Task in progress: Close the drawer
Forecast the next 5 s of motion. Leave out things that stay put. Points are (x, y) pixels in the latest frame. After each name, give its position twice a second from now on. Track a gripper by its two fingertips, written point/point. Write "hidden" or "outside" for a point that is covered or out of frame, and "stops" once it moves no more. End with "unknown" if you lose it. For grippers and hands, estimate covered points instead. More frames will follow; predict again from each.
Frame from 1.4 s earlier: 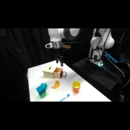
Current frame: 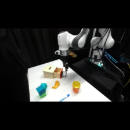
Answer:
wooden drawer with red front and black handle: (58, 73) (58, 73) (58, 73) (58, 73) (58, 73) (58, 73) (58, 73) (57, 72) (56, 72) (53, 72) (51, 72)
black robot gripper: (66, 71)/(64, 67) (67, 73)/(66, 69) (66, 75)/(67, 71) (65, 76)/(66, 73) (65, 77)/(65, 74) (63, 78)/(64, 74) (62, 77)/(62, 74) (60, 77)/(61, 74) (59, 76)/(59, 73) (56, 75)/(56, 73) (54, 75)/(55, 73)

